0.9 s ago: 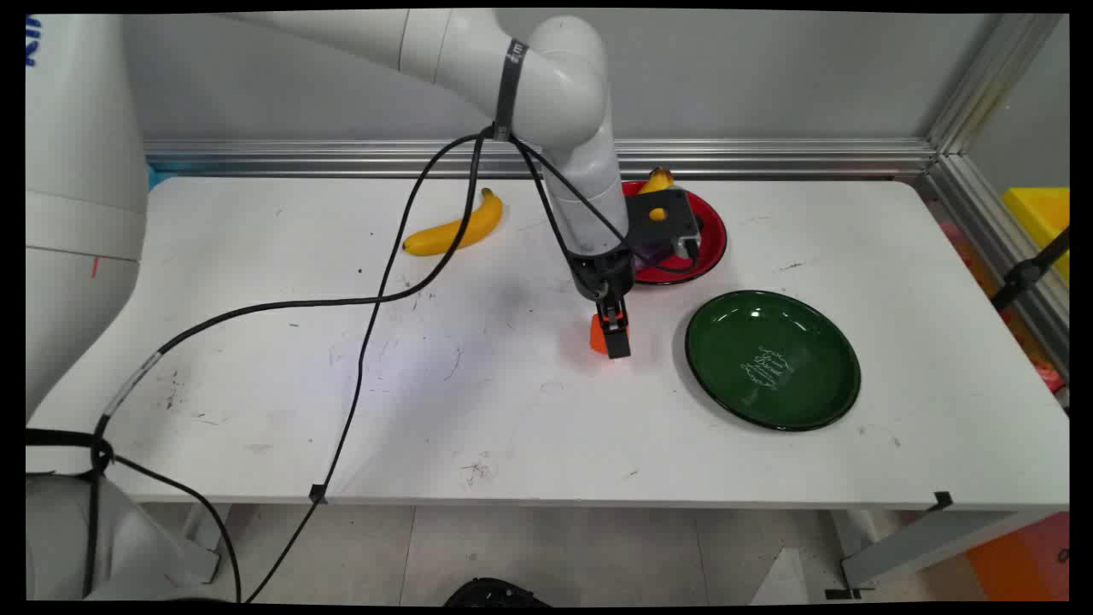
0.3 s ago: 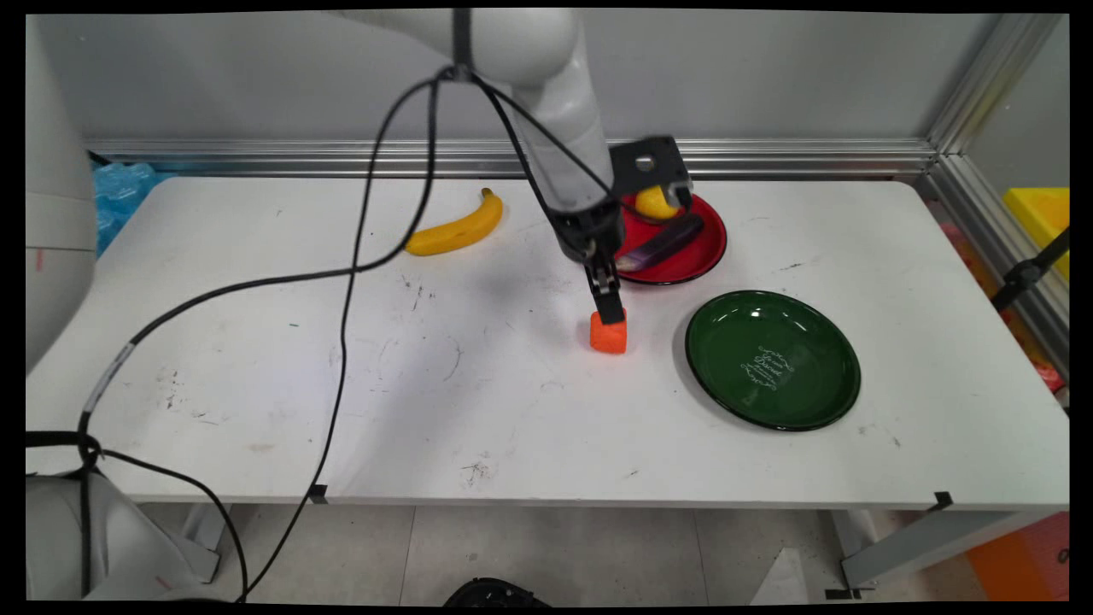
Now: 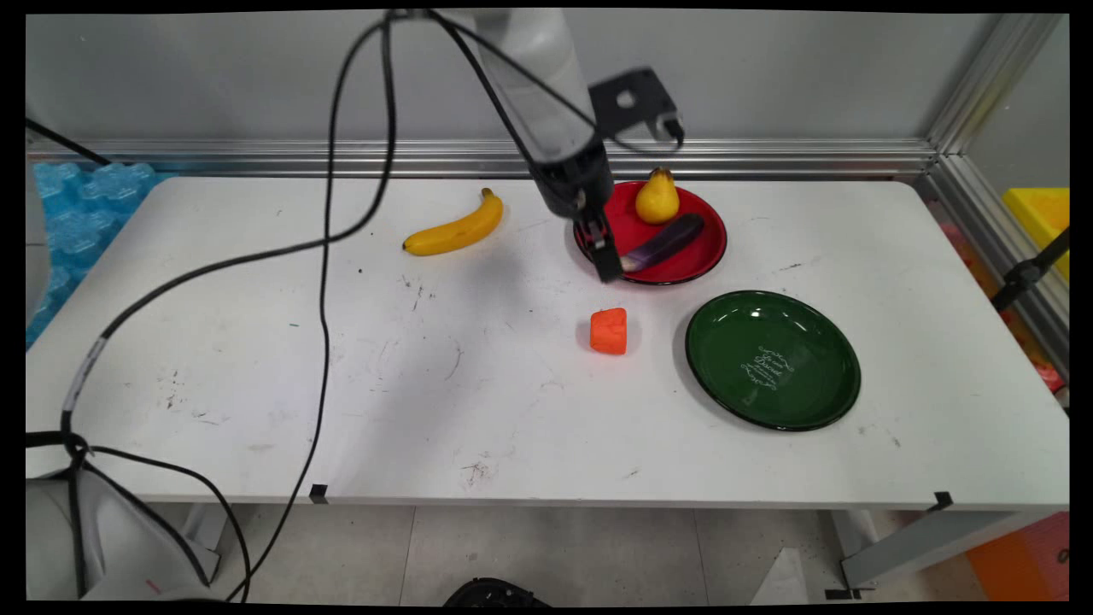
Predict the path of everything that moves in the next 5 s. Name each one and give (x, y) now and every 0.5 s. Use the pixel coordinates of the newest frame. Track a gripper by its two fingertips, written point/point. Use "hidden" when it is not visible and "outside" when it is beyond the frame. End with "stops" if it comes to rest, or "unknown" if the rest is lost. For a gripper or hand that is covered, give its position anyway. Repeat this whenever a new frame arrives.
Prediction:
purple eggplant: (661, 246) (661, 246) (661, 246) (661, 246) (661, 246) (663, 244) (666, 231) (667, 222) (653, 249) (634, 295) (620, 339)
robot gripper: (611, 278)/(605, 249) (643, 214)/(629, 190) (687, 188)/(668, 169) (694, 217)/(674, 197) (695, 241)/(674, 220) (687, 248)/(670, 230) (687, 233)/(675, 219) (689, 225)/(679, 209) (671, 257)/(664, 237) (648, 307)/(644, 284) (630, 353)/(628, 328)

